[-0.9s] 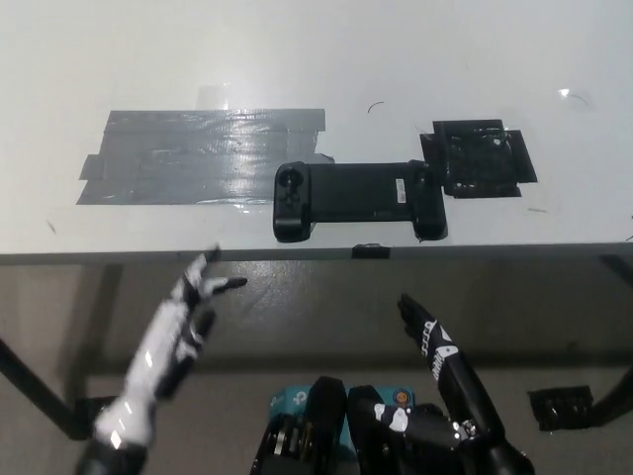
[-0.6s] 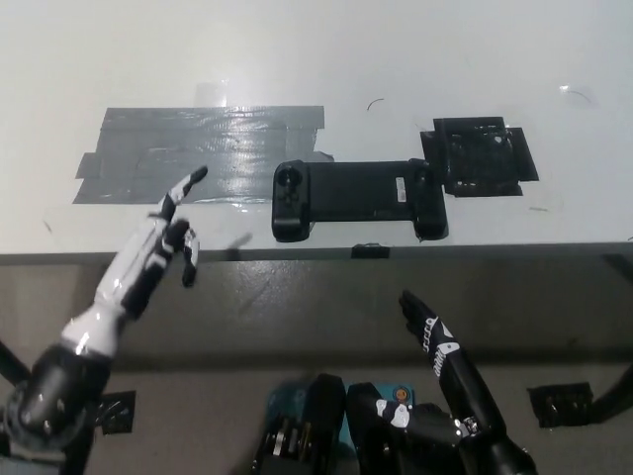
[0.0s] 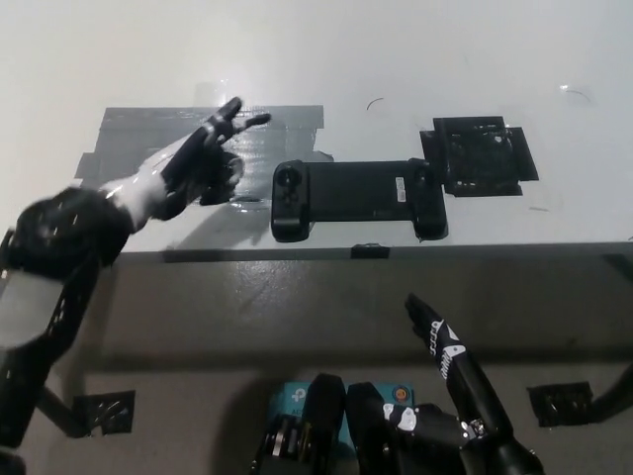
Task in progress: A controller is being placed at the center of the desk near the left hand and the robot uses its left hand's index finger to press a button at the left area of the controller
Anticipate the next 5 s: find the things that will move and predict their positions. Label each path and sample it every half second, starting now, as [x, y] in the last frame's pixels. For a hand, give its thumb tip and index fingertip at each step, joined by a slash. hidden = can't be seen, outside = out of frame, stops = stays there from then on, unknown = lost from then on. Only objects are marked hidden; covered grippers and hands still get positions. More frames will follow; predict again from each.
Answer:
left hand: [238, 99]/[270, 117] [266, 95]/[283, 139] [264, 110]/[278, 157] [273, 123]/[281, 167] [273, 156]/[275, 197] [283, 165]/[280, 202] [282, 119]/[286, 160] [287, 127]/[294, 172] [303, 158]/[299, 198] [305, 160]/[300, 199] [298, 156]/[295, 197]
right hand: [365, 405]/[410, 296] [368, 381]/[412, 272] [367, 371]/[411, 261] [366, 370]/[411, 258] [366, 375]/[410, 261] [364, 372]/[408, 259] [361, 363]/[405, 247] [361, 363]/[403, 248] [361, 361]/[402, 248] [363, 357]/[401, 249] [363, 354]/[401, 249]

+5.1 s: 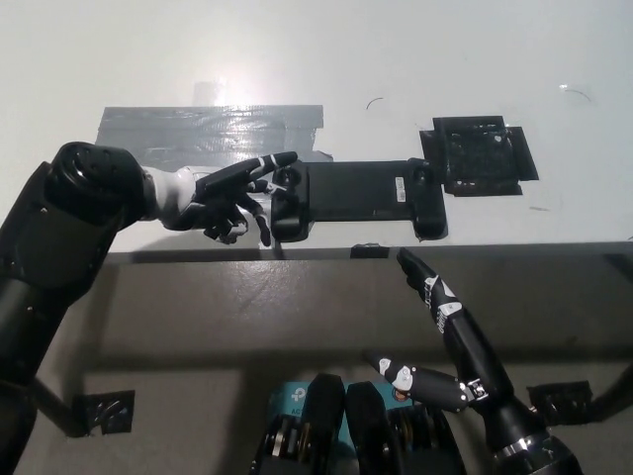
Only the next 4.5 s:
left hand: [297, 155]/[294, 197] [294, 156]/[293, 198] [294, 158]/[293, 199] [296, 170]/[292, 199] [283, 177]/[280, 202] [183, 174]/[202, 202] [269, 284]/[316, 271] [259, 358]/[301, 330] [263, 364]/[292, 327] [254, 363]/[269, 311]
right hand: [363, 353]/[401, 249] [363, 351]/[400, 249] [363, 350]/[400, 250] [364, 351]/[397, 253] [362, 357]/[396, 259] [358, 366]/[389, 266] [359, 371]/[390, 276] [354, 407]/[391, 294] [353, 411]/[391, 296] [352, 400]/[394, 285]

